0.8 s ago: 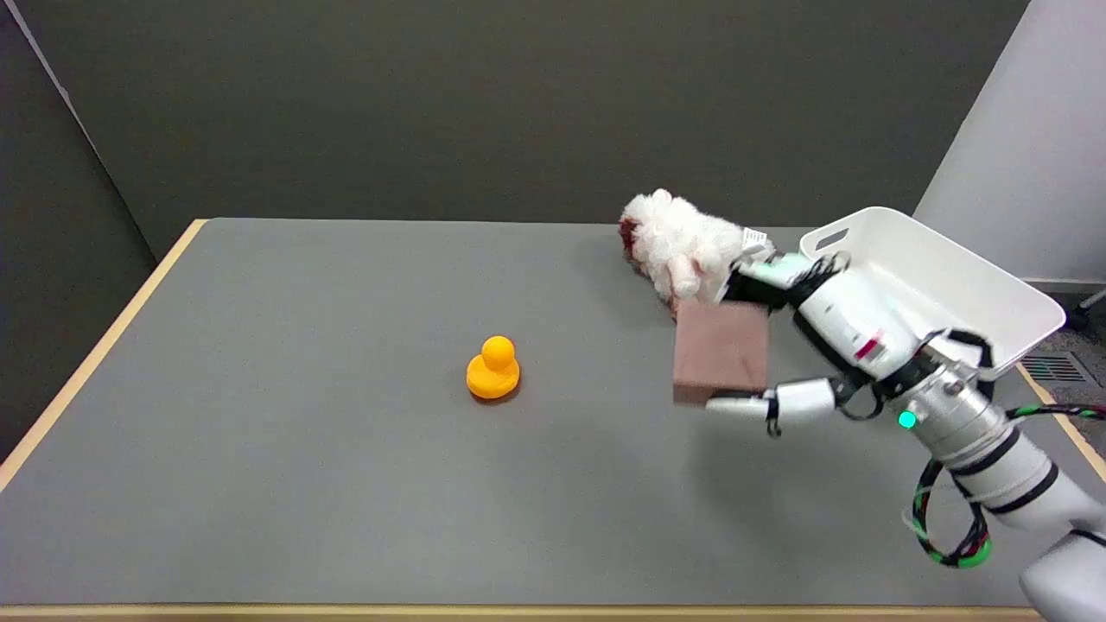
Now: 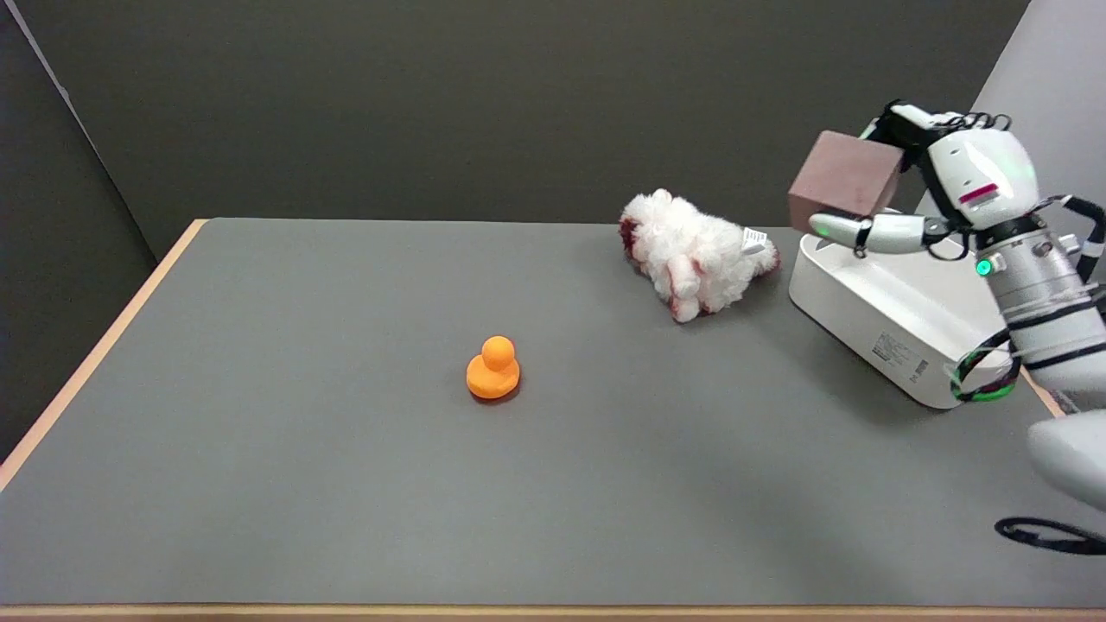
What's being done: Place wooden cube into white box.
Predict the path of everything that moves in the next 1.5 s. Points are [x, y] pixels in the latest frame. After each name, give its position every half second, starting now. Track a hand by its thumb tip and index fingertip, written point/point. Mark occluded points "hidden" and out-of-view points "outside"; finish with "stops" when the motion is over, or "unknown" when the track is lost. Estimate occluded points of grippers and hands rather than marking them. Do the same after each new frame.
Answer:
brown wooden cube: [845, 185] [906, 208] [900, 240] [901, 282]
white five-fingered robot hand: [812, 223]/[868, 138] [870, 226]/[931, 164] [863, 257]/[923, 198] [892, 263]/[922, 195]

